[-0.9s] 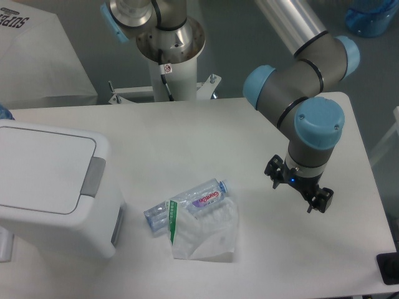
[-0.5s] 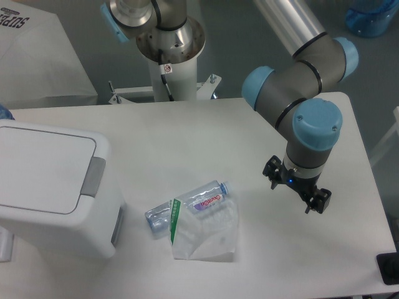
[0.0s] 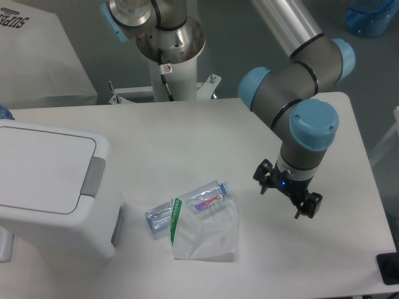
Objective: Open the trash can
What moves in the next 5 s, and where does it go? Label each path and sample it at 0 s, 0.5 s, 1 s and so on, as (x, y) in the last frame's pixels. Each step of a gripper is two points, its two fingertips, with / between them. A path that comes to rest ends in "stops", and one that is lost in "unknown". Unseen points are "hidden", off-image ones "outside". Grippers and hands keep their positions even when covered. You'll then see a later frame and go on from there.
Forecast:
gripper: (297, 214)/(265, 192) (265, 222)/(228, 204) (199, 214)/(158, 195) (158, 205)/(115, 182) (143, 206)/(99, 184) (141, 205)/(98, 184) (141, 205)/(99, 184) (141, 206)/(98, 184) (145, 207)/(101, 186) (229, 230)/(185, 219) (282, 246)/(241, 236)

